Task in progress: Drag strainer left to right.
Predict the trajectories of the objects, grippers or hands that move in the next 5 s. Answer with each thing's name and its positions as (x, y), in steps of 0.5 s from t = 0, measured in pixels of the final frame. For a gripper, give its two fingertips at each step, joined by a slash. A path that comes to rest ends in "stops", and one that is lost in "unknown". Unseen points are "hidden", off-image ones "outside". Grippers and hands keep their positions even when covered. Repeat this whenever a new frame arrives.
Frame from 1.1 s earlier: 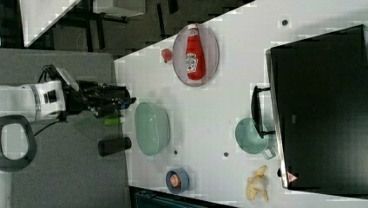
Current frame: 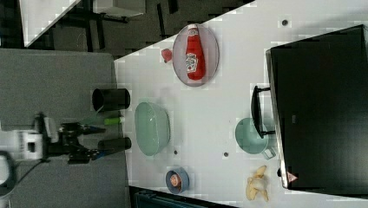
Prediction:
green oval strainer: (152, 129) (152, 129) (153, 129) (154, 130) (158, 129) (162, 128) (165, 126) (174, 125) (185, 125) (195, 123) (205, 121)
black robot gripper: (106, 130)/(114, 151) (110, 132)/(113, 154) (126, 129)/(128, 151) (152, 121)/(156, 144) (160, 115)/(165, 137) (164, 114)/(169, 135) (168, 116)/(173, 138) (179, 115)/(183, 139) (191, 113)/(195, 140) (203, 111)/(207, 138) (215, 108)/(218, 137)

